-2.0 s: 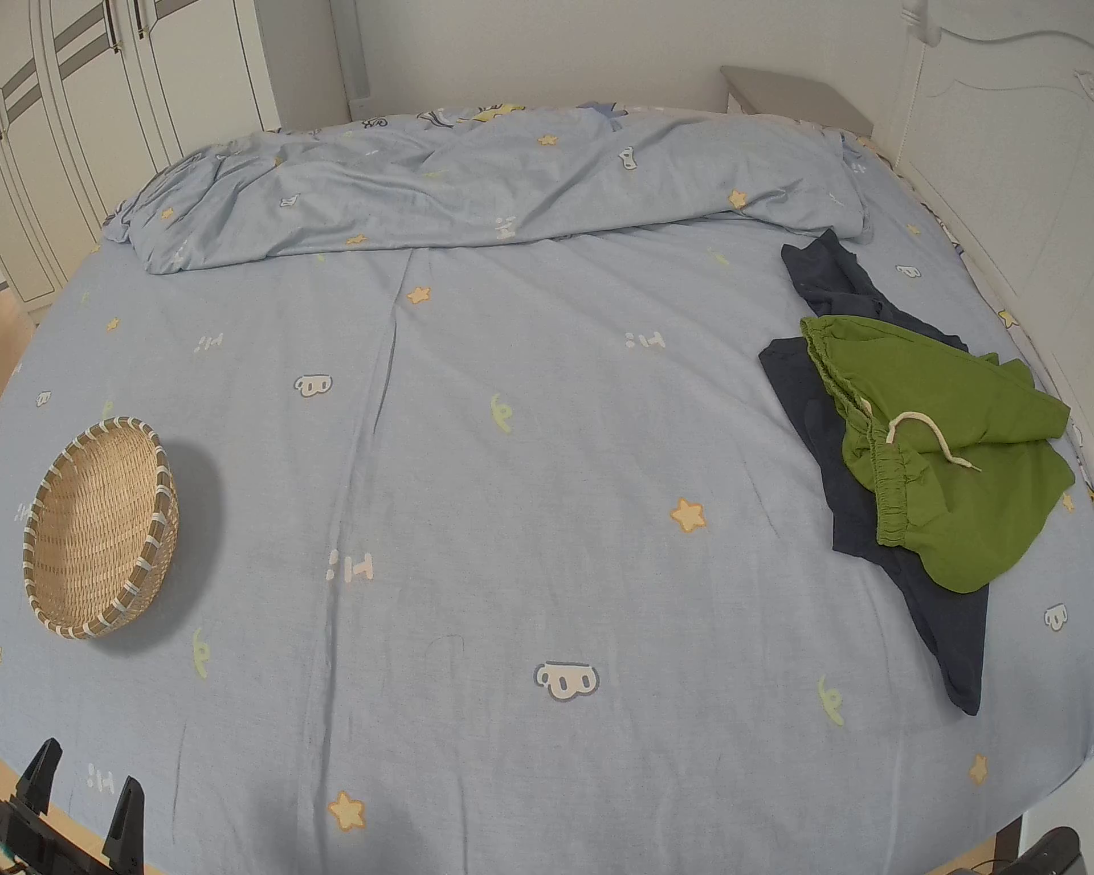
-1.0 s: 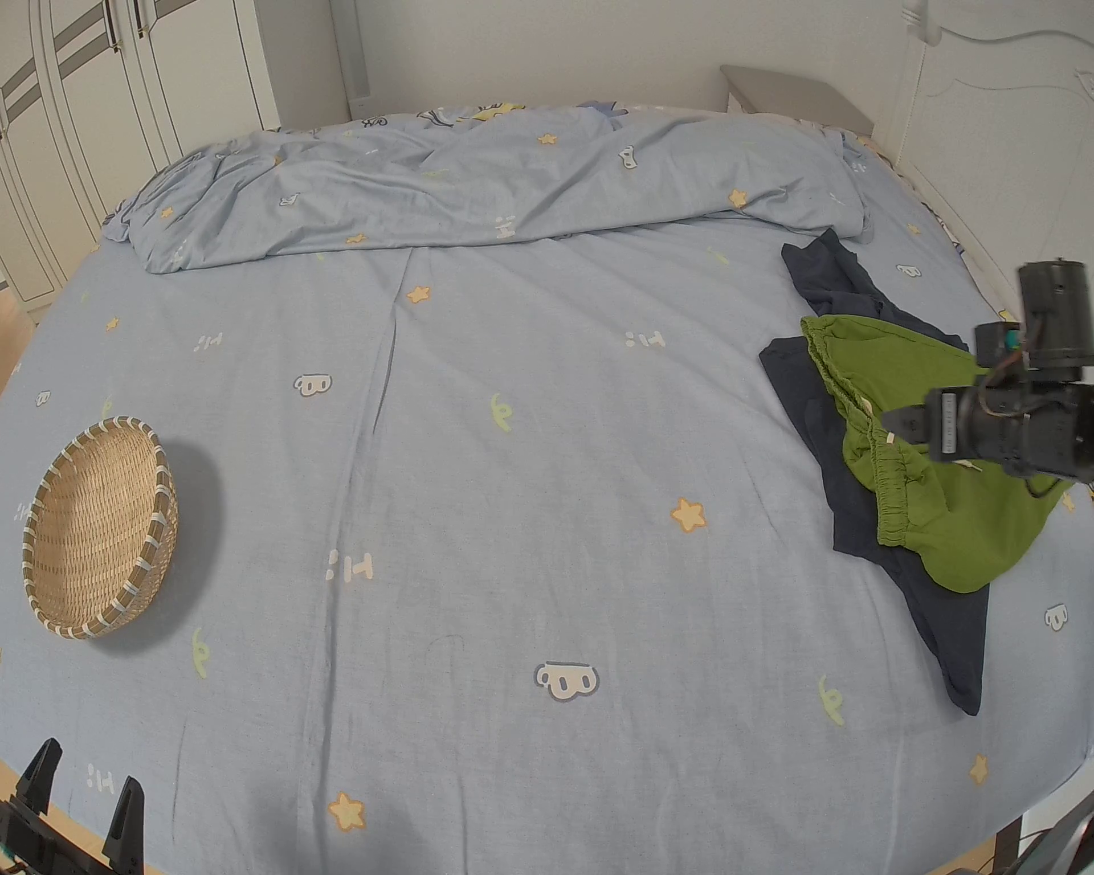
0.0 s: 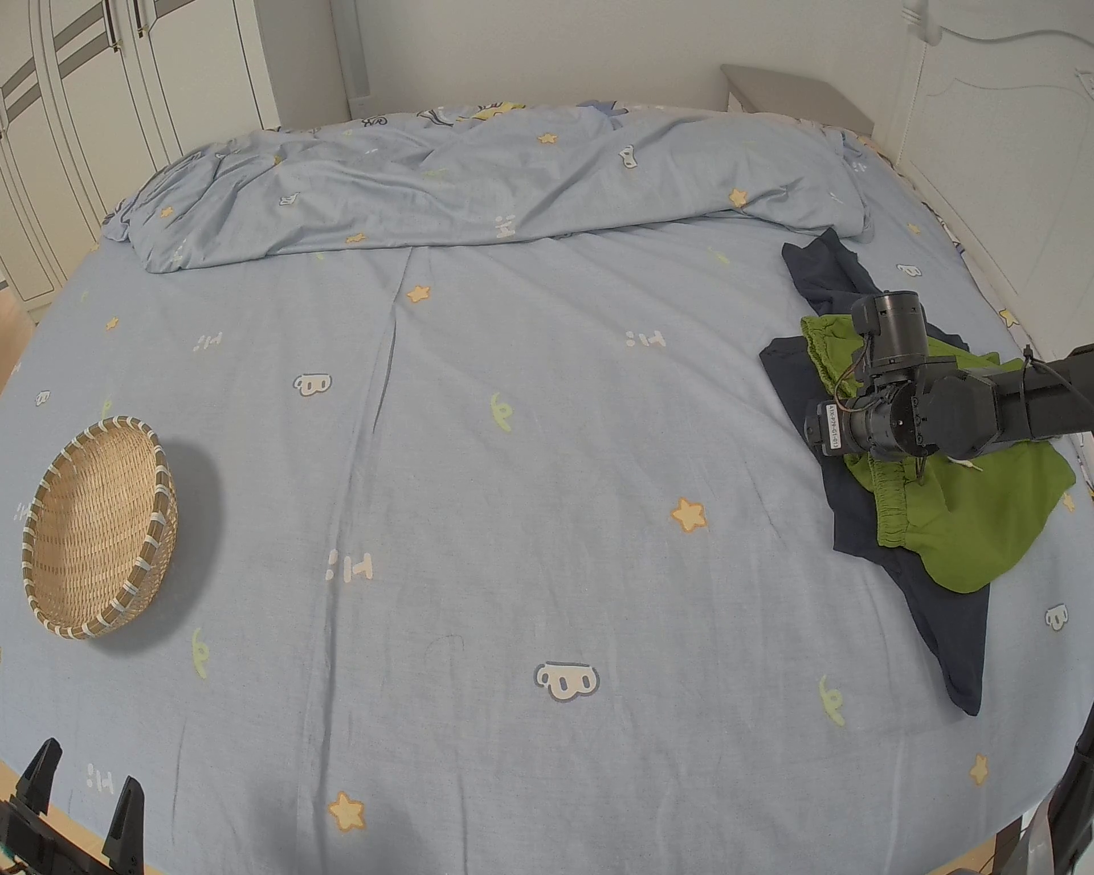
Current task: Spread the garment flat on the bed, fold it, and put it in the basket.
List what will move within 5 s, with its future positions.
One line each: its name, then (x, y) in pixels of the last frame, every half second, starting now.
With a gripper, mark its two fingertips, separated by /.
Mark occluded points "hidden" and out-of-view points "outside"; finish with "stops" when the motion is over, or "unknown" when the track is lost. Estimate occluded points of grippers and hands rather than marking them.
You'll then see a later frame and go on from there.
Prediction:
green drawstring shorts: (942, 441) (944, 438) (946, 436) (920, 447) (786, 512) (652, 577) (604, 598) (565, 607) stops
robot's left gripper: (49, 733)/(125, 775) (49, 733)/(125, 775) (49, 733)/(125, 775) (49, 733)/(125, 775) (49, 733)/(125, 775) (49, 733)/(125, 775) (50, 733)/(128, 778) (55, 730)/(139, 781) outside/(16, 696) (152, 684)/(215, 751) (282, 824)/(348, 869)
robot's right gripper: (805, 435)/(880, 421) (849, 418)/(856, 417) (855, 388)/(863, 387) (865, 315)/(873, 317) (678, 274)/(691, 280) (407, 419)/(425, 418) (334, 481)/(376, 478) (318, 542)/(452, 517) (449, 465)/(570, 464) (635, 422)/(724, 454) (823, 439)/(871, 480)

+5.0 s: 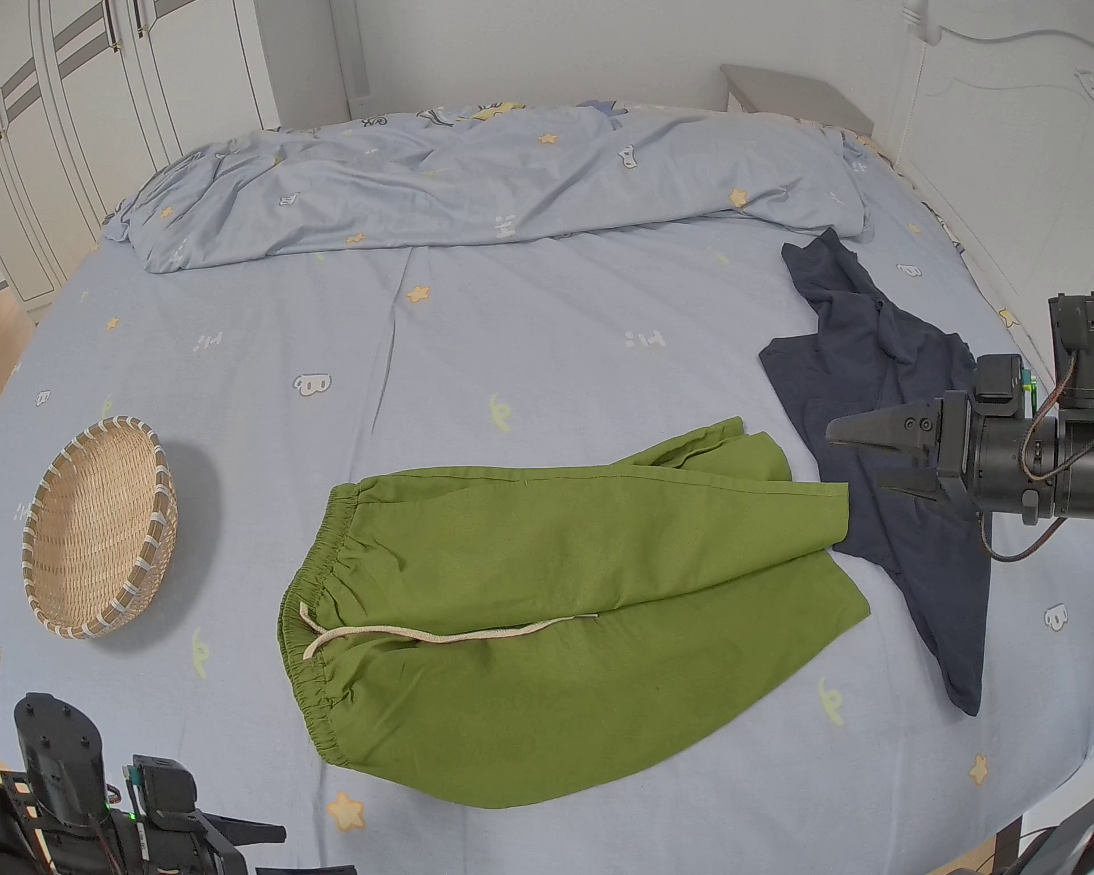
robot's left gripper: (282, 824)/(348, 869) (319, 760)/(389, 782) (320, 743)/(390, 757) (329, 729)/(395, 741) (352, 708)/(360, 709) (348, 706)/(355, 705) (294, 700)/(301, 697) (310, 713)/(317, 712) (309, 668)/(315, 666) (314, 664)/(323, 661) (294, 682)/(333, 669)
robot's right gripper: (823, 439)/(871, 480) (834, 440)/(880, 481) (833, 448)/(880, 488) (830, 455)/(877, 494) (830, 456)/(877, 494) (829, 456)/(876, 494) (828, 458)/(875, 496) (827, 461)/(874, 499) stops

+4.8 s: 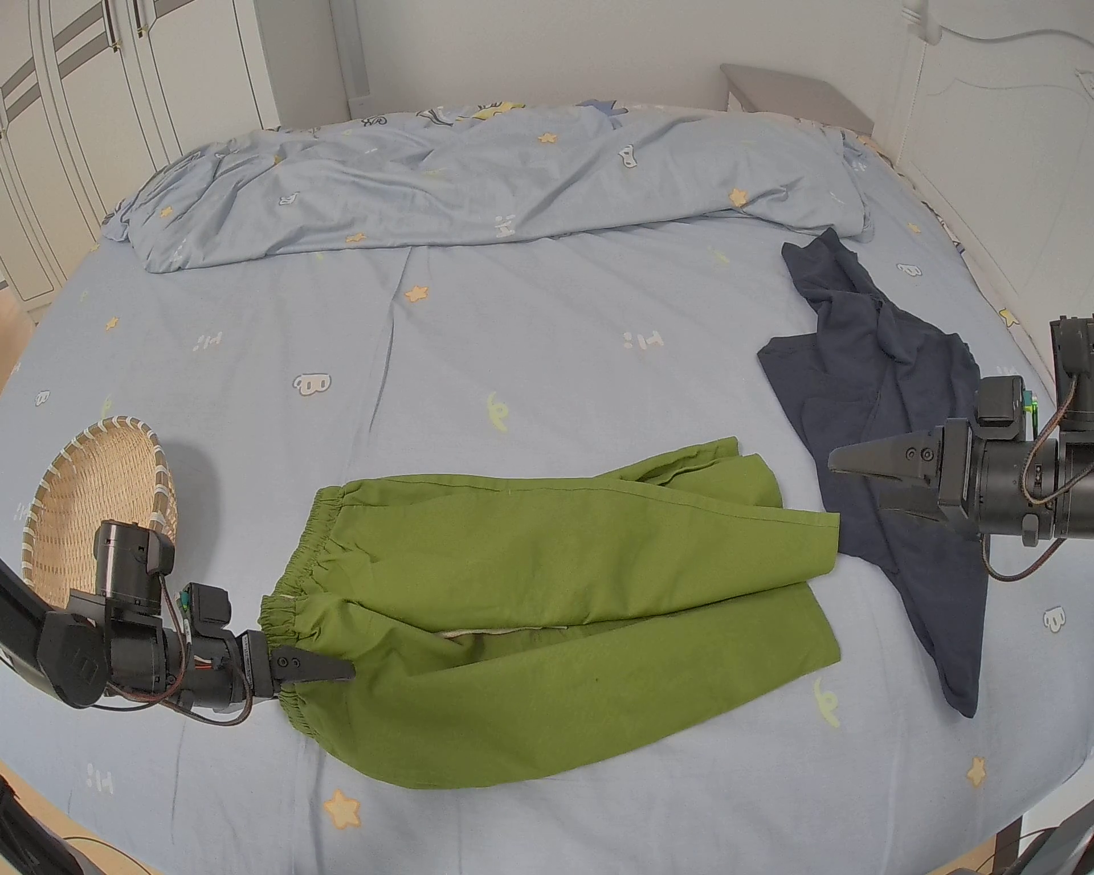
green drawstring shorts: (540, 615) (540, 615) (540, 615) (540, 615) (538, 615) (530, 624) (521, 632) (515, 637) (515, 637) (519, 641) (527, 660)
robot's left gripper: (296, 678)/(345, 660) (279, 681)/(310, 692) (291, 697)/(316, 725) (302, 679)/(328, 715) (317, 706)/(320, 709) (306, 711)/(308, 711) (295, 744)/(297, 744) (281, 747)/(283, 747) (281, 745)/(284, 746) (272, 736)/(275, 737) (256, 724)/(258, 724)
robot's right gripper: (825, 467)/(874, 501) (825, 468)/(873, 502) (824, 475)/(872, 507) (823, 476)/(872, 507) (822, 478)/(871, 509) (824, 510)/(874, 533) (792, 653)/(841, 651) (778, 663)/(822, 662) (758, 678)/(792, 677) (793, 685)/(796, 685) (818, 740)/(821, 739)

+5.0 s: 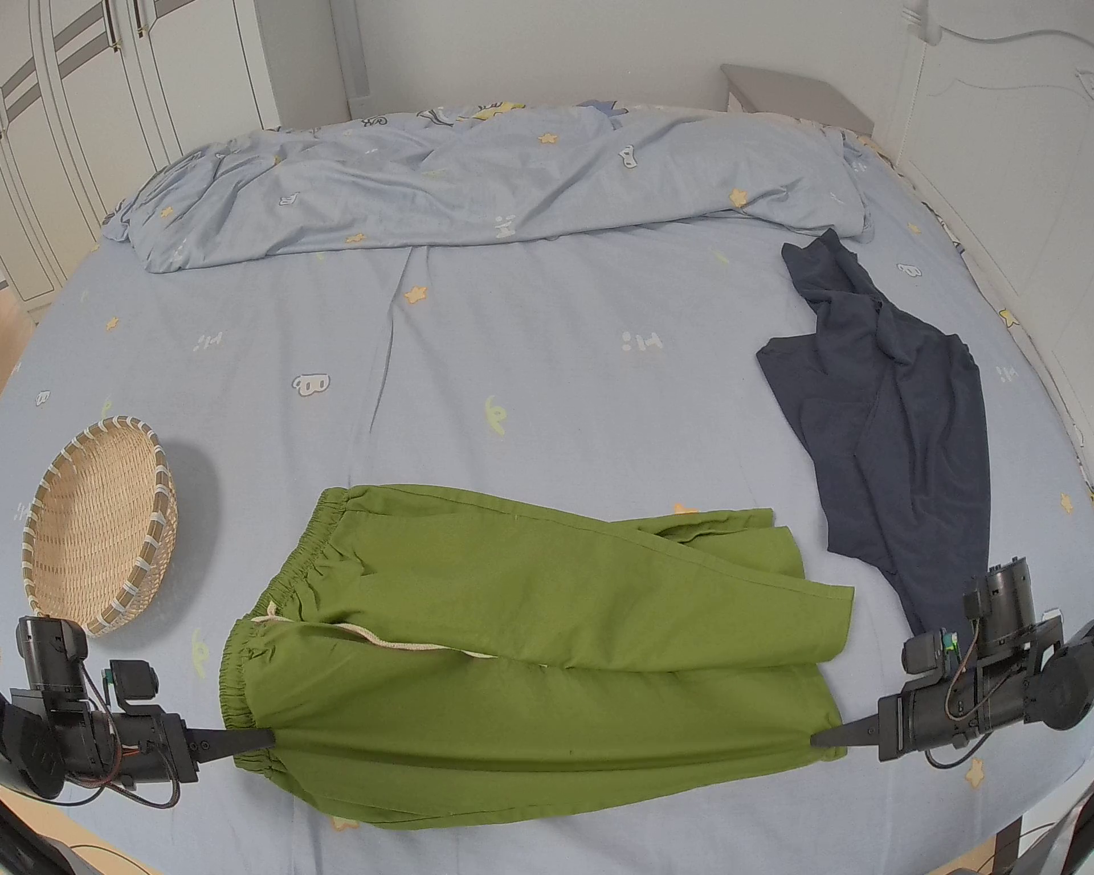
green drawstring shorts: (527, 660) (533, 680) (537, 694) (538, 696) (538, 697) (538, 697) (538, 697) (538, 697) (538, 697) (533, 691) (530, 687)
robot's left gripper: (256, 724)/(258, 724) (252, 751)/(256, 753) (249, 766)/(253, 768) (255, 776)/(259, 777) (234, 762)/(272, 774) (199, 669)/(238, 666) (245, 498)/(290, 470) (320, 512)/(374, 488) (344, 521)/(374, 509) (346, 517)/(351, 515) (319, 507)/(324, 505)
robot's right gripper: (818, 740)/(821, 739) (818, 781)/(822, 779) (820, 806)/(823, 804) (817, 813)/(820, 811) (799, 811)/(843, 785) (838, 721)/(881, 697) (857, 549)/(906, 541) (835, 559)/(887, 550) (830, 568)/(881, 558) (830, 571)/(882, 561) (840, 637)/(891, 623)

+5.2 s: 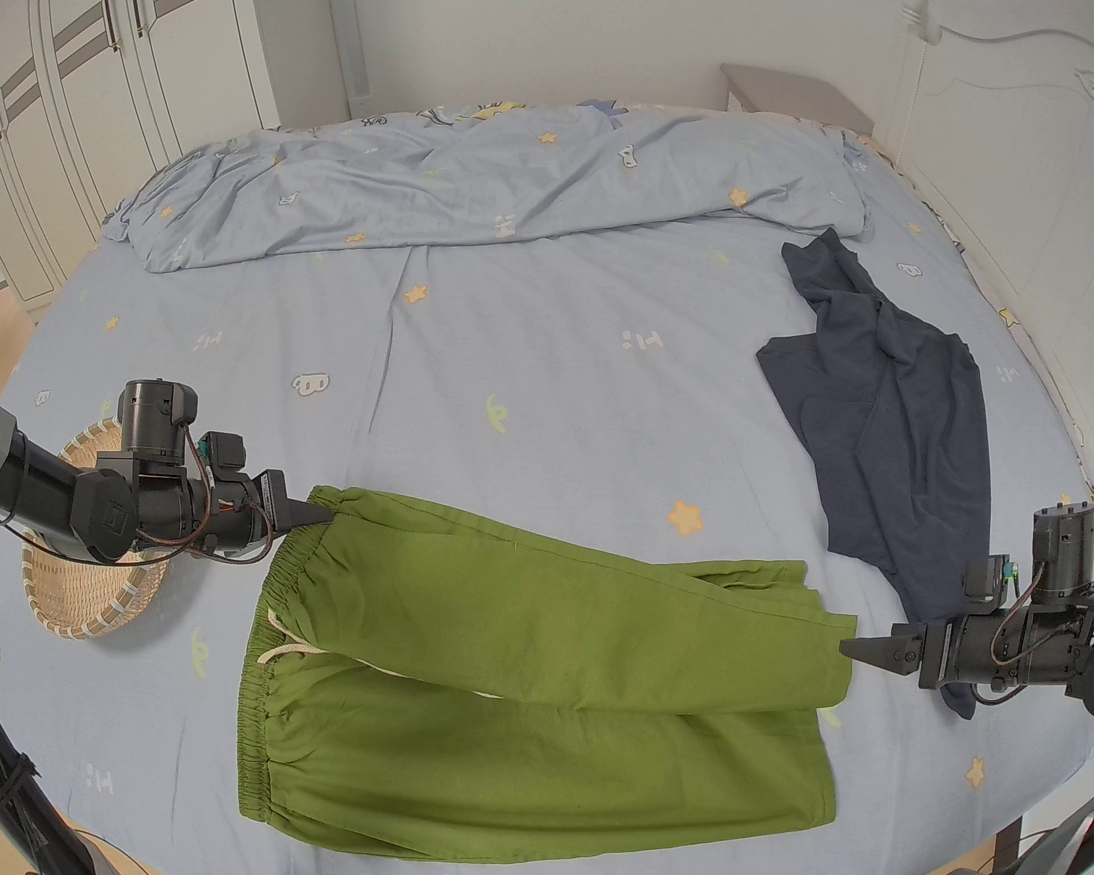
green drawstring shorts: (530, 687) (530, 687) (530, 687) (530, 677) (535, 652) (544, 620) (540, 602) (532, 596) (531, 603) (530, 610) (530, 615)
robot's left gripper: (319, 507)/(324, 505) (319, 507)/(324, 504) (316, 505)/(321, 502) (310, 501)/(315, 499) (283, 477)/(288, 474) (263, 462)/(267, 460) (259, 447)/(264, 445) (248, 441)/(253, 439) (239, 440)/(243, 437) (246, 449)/(254, 445) (227, 442)/(281, 417)
robot's right gripper: (836, 650)/(886, 634) (798, 661)/(847, 642) (812, 655)/(815, 654) (827, 622)/(831, 621) (832, 524)/(836, 524) (810, 415)/(815, 415) (769, 347)/(774, 348) (728, 344)/(733, 344) (715, 356)/(720, 356) (705, 368)/(722, 367) (680, 365)/(751, 362)

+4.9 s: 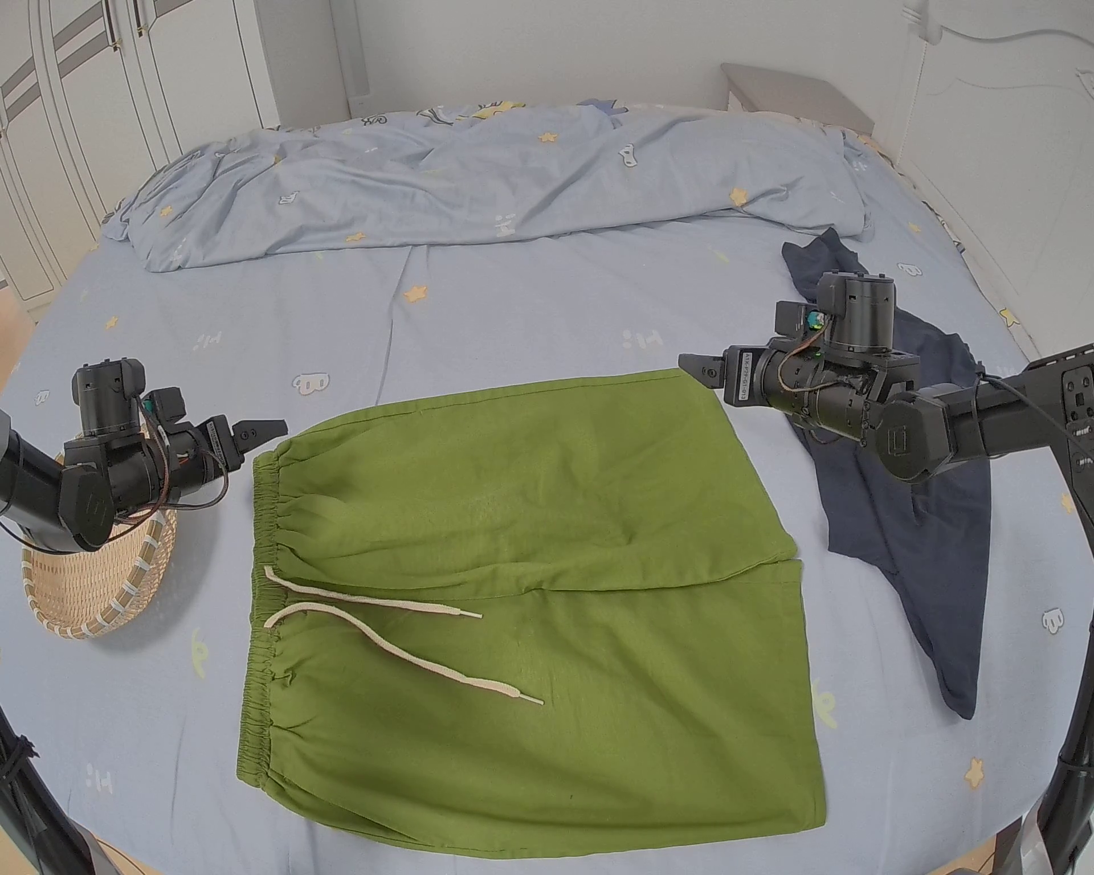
robot's left gripper: (227, 444)/(279, 419) (206, 461)/(264, 431) (213, 657)/(257, 621) (230, 736)/(270, 714) (236, 752)/(276, 729) (257, 763)/(297, 749) (245, 756)/(250, 754) (228, 766)/(233, 765) stops
robot's right gripper: (677, 367)/(748, 363) (708, 373)/(780, 380) (763, 527)/(831, 530) (794, 555)/(857, 556) (794, 560)/(857, 560) (794, 564)/(857, 563) (794, 581)/(858, 579) (783, 758)/(834, 736) (764, 845)/(806, 812) (744, 857)/(781, 827) (725, 864)/(763, 832)

